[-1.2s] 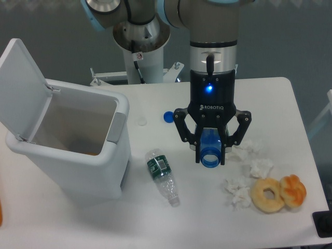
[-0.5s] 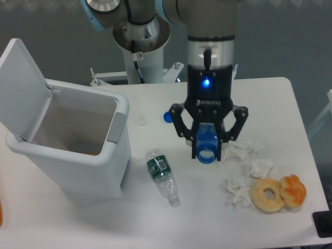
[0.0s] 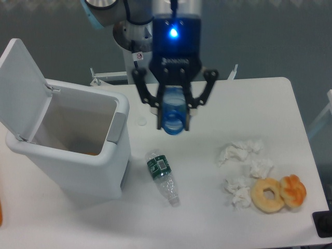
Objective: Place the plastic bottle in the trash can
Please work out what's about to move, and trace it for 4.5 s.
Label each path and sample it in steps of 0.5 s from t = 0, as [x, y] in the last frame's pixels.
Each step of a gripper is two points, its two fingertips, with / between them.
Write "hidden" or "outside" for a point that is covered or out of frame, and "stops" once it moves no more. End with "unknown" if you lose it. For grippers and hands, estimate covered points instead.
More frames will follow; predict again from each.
blue plastic bottle: [173, 102] [108, 98] [79, 115] [65, 126] [66, 132] [84, 135] [98, 142] [99, 147] stops
gripper: [178, 128]/[173, 128] [108, 121]/[103, 121] [61, 139]/[56, 138] [50, 156]/[44, 155] [50, 159]/[42, 157] [61, 157]/[29, 149] [83, 154]/[37, 142] [189, 150]/[147, 146] [230, 143]/[196, 133] [243, 156]/[214, 142]

